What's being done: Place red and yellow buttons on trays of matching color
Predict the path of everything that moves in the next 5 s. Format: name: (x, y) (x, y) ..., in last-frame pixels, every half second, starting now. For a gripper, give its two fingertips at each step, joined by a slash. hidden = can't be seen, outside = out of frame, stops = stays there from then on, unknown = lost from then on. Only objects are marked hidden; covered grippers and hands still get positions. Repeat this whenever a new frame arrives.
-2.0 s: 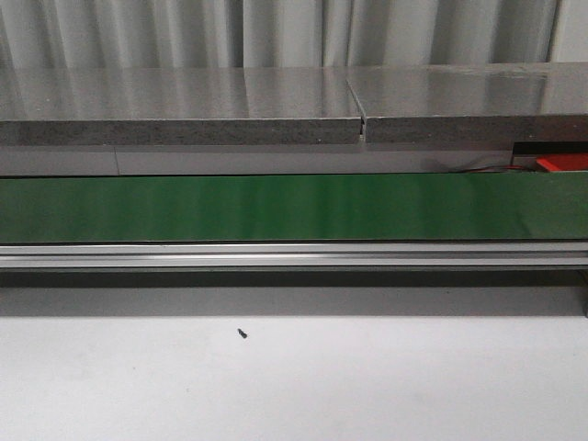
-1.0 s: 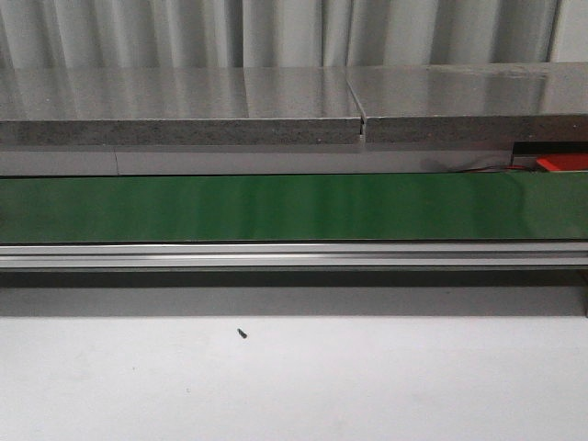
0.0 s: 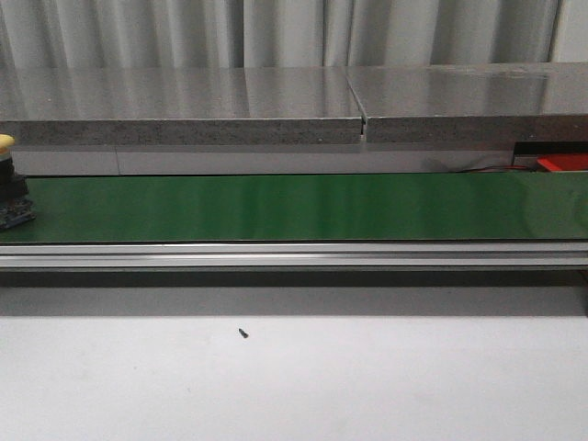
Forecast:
yellow push button: (3, 182) (26, 182) (50, 182) (74, 182) (102, 182) (128, 182) (151, 182) (173, 181) (197, 181) (221, 181) (244, 181)
red push button: hidden hidden hidden hidden hidden hidden hidden hidden (0, 178) (8, 178) (23, 177)
robot's right gripper: outside outside outside outside outside outside outside outside outside (474, 31)/(492, 28) (314, 85)/(365, 82)

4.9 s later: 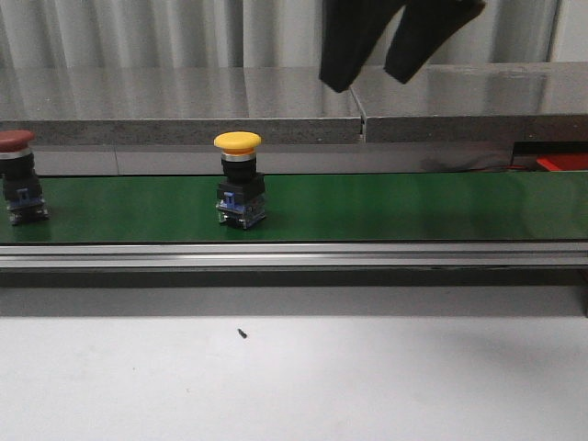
yellow push button: (240, 181) (263, 181) (288, 164) (374, 103) (562, 86) hidden hidden hidden hidden hidden hidden
red push button: (19, 177) (38, 177) (64, 177) (87, 177) (111, 176) (138, 176) (165, 176) (189, 176) (214, 175) (239, 175) (263, 175)
robot's right gripper: (342, 75)/(394, 74) (254, 139)/(302, 129) (258, 157)/(285, 149) (337, 71)/(367, 69) outside outside outside outside outside outside outside

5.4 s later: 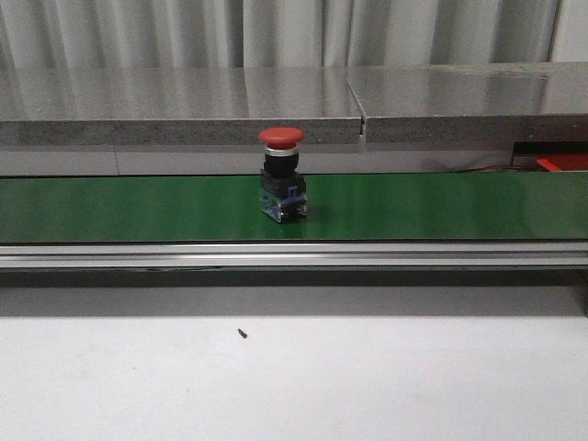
red push button: (283, 175) (308, 175) (332, 175) (359, 168) (397, 133) hidden hidden hidden hidden hidden hidden
robot's right gripper: outside (482, 96)/(533, 92) (377, 134)/(419, 125) (334, 153)/(375, 146) (339, 153)/(366, 148) (502, 67)/(532, 66) outside outside outside outside outside

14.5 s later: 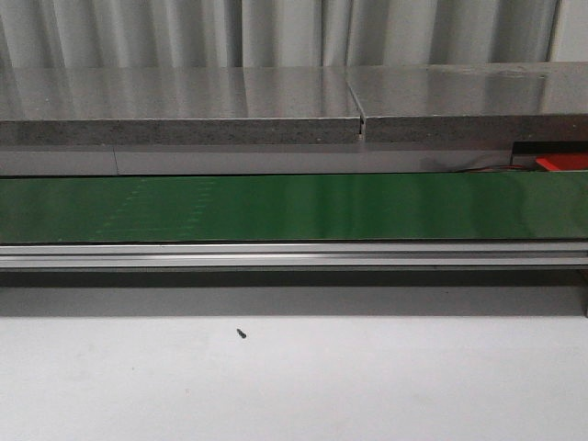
yellow push button: hidden hidden (0, 186) (3, 181) (22, 180) (45, 180) (70, 180) (94, 179) (120, 179) (146, 179) (171, 179)

